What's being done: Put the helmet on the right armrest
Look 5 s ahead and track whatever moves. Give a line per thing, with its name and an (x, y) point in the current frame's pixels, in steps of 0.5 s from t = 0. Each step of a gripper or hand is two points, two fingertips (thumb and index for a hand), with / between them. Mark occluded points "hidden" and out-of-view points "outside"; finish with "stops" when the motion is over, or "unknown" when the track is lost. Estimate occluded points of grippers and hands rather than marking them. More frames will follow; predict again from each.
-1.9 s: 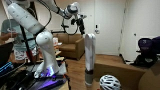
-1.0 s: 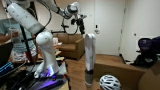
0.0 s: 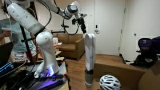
human hand on the left: (7, 31)/(11, 31) (16, 30)/(20, 31) (14, 30)/(18, 31) (20, 34)/(23, 35) (18, 41)/(22, 42) (19, 42)/(22, 43) (19, 43)/(23, 44) (15, 39)/(19, 40) (12, 33)/(16, 34) outside outside
human hand on the right: outside (39, 54)/(41, 56) (38, 52)/(39, 53) (35, 60)/(36, 62) (35, 60)/(36, 62) (35, 60)/(36, 62) (35, 60)/(36, 62) (34, 59)/(35, 62) (27, 54)/(29, 56) (23, 53)/(25, 55) (19, 53)/(21, 54)
gripper: (86, 33)/(84, 34) (90, 30)/(88, 31) (97, 29)/(94, 30) (98, 29)/(94, 30) (95, 30)/(92, 30) (94, 31)/(92, 31) (92, 31)/(91, 31) (89, 32)/(90, 31) (88, 32)/(89, 31) (89, 32)/(90, 31) (86, 33)/(87, 33)

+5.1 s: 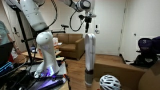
human hand on the left: outside outside outside (3, 41)/(6, 41) outside outside (0, 39)/(2, 40) outside outside outside outside
human hand on the right: (18, 53)/(21, 54) (15, 55)/(17, 57) (15, 54)/(17, 56) (13, 54)/(15, 56) (14, 54)/(16, 56) (15, 53)/(18, 56) (16, 52)/(18, 54) (15, 50)/(17, 52) (15, 50)/(17, 52) (16, 51)/(18, 53) (16, 53)/(18, 55)
gripper: (86, 33)/(87, 33) (86, 33)/(87, 33) (86, 33)/(87, 33) (93, 33)/(91, 34) (101, 40)/(98, 40) (102, 50)/(99, 49) (107, 51)/(103, 50) (110, 63)/(105, 60) (108, 67)/(103, 63) (107, 74)/(102, 70) (109, 82)/(105, 76)

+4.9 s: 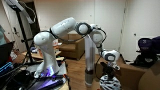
white bicycle helmet: (110, 83) (111, 84) (112, 84) (112, 84) (112, 83) (113, 83) (116, 85) (120, 87) (121, 87) (122, 87) hidden
gripper: (108, 81)/(103, 76) (113, 81)/(108, 76) (112, 81)/(109, 77) (112, 81)/(109, 77) (112, 80)/(109, 76) (112, 78)/(109, 74) (112, 79)/(109, 75) (120, 87)/(118, 81) (120, 89)/(119, 83) outside/(128, 85) outside

